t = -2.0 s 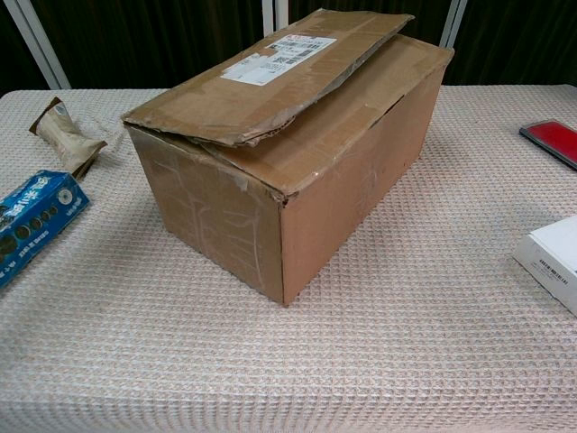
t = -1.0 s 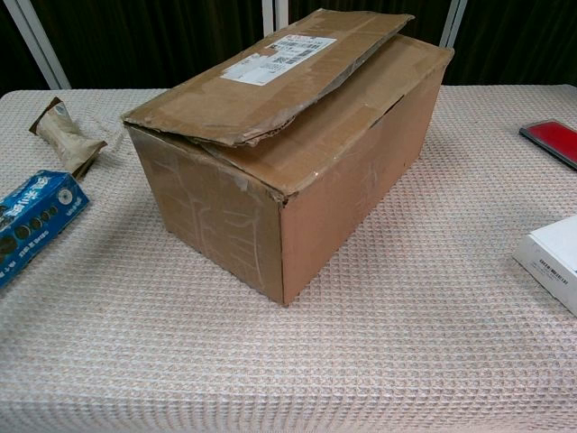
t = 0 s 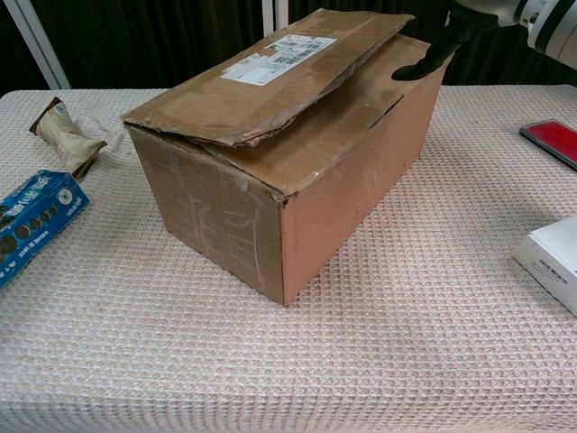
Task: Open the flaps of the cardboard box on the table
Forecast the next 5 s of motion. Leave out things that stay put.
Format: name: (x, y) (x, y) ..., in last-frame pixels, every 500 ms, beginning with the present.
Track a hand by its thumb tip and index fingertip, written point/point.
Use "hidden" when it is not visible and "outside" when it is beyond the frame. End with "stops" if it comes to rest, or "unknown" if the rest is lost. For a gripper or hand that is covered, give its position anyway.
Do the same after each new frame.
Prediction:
right robot hand: (393, 77)/(424, 5) (355, 76)/(367, 20) (305, 16)/(320, 5) outside outside outside (287, 29)/(269, 21) (280, 18)/(260, 36) outside outside outside

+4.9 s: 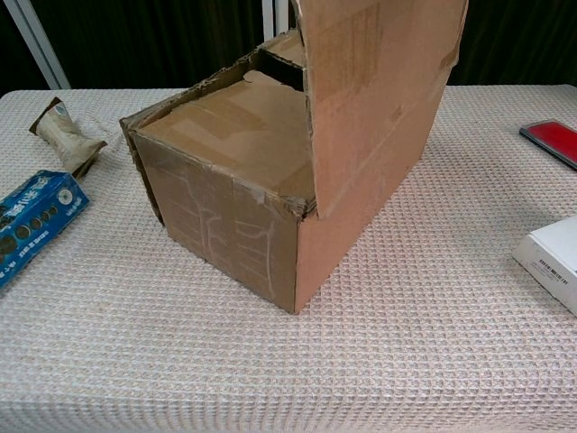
brown cardboard box: (298, 151) (299, 154) (299, 164) (299, 164) (299, 164) (303, 162) stops
right robot hand: outside outside outside outside (363, 85)/(372, 11) (342, 94)/(354, 32) (365, 43)/(382, 16) outside outside outside outside
left robot hand: outside outside outside outside outside outside outside outside outside (61, 5)/(72, 0) (283, 23)/(296, 19)

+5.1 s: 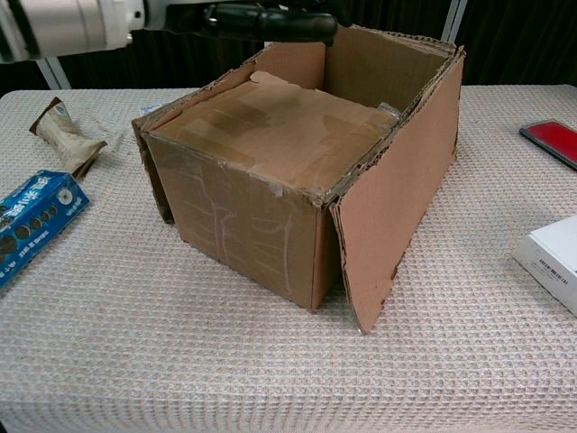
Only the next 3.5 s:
brown cardboard box: (305, 161) (305, 161) (302, 163) (290, 167) (286, 165) (282, 165) (279, 169) (286, 179)
left robot hand: (334, 27)/(347, 23) (377, 81)/(365, 64) (364, 100)/(338, 84) (361, 78)/(326, 60) outside outside outside outside

